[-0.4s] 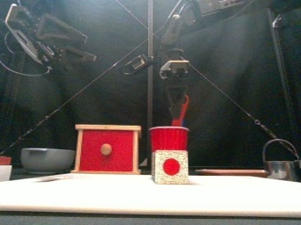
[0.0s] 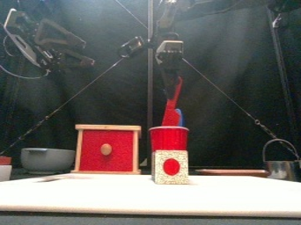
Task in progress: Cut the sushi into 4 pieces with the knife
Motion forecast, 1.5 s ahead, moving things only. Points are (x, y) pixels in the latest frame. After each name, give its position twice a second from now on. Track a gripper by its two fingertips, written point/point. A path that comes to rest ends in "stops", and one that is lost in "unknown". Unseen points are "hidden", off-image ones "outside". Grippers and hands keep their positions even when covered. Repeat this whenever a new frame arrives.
red plastic knife: (170, 117) (163, 54) (153, 48) (153, 59)
robot's left gripper: (86, 57)/(76, 39) (84, 48)/(75, 29) (91, 50)/(82, 31) (113, 66)/(108, 49)
robot's right gripper: (165, 74)/(165, 74) (176, 25)/(176, 26) (181, 32)/(180, 33) (181, 48)/(181, 49)

